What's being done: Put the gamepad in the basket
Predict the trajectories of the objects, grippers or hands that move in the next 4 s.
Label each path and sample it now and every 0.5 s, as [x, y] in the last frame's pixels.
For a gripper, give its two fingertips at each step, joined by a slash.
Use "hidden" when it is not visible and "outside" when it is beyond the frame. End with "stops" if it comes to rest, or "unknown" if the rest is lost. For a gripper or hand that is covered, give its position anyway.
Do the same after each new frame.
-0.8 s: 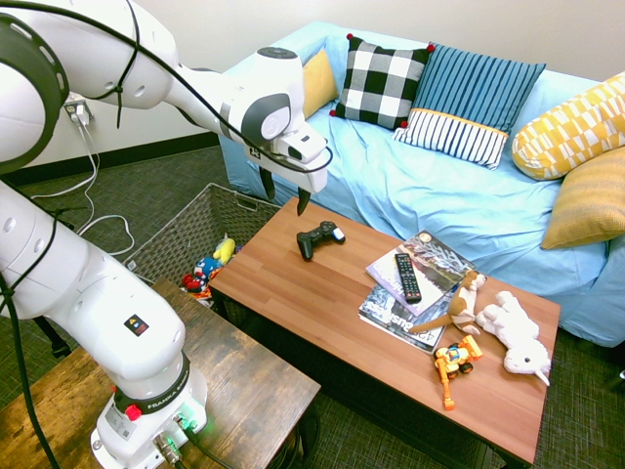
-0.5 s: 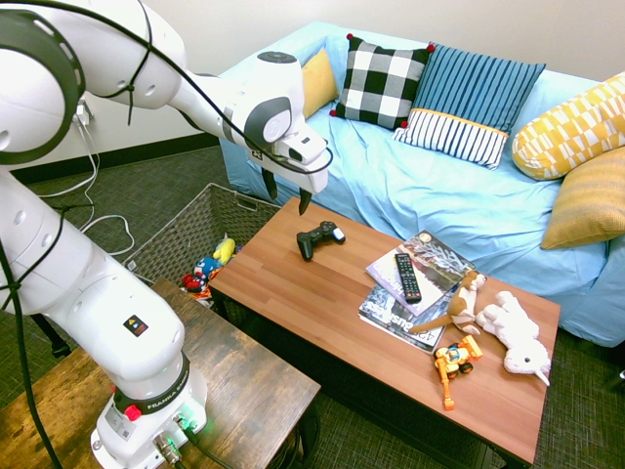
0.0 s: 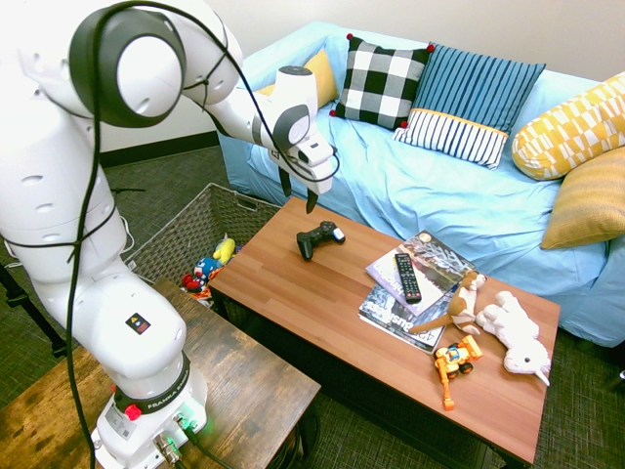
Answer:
black gamepad: [319, 237] [319, 237] [319, 237] [319, 237] [319, 237] [315, 230] [280, 227] [242, 224] [210, 221]
gripper: [310, 209]/[291, 194] [317, 216]/[303, 201] [324, 233]/[311, 218] [326, 243]/[315, 228] [324, 242]/[313, 228] [319, 234]/[312, 224] [294, 197]/[285, 188] [239, 204]/[228, 198] [219, 223]/[208, 218]

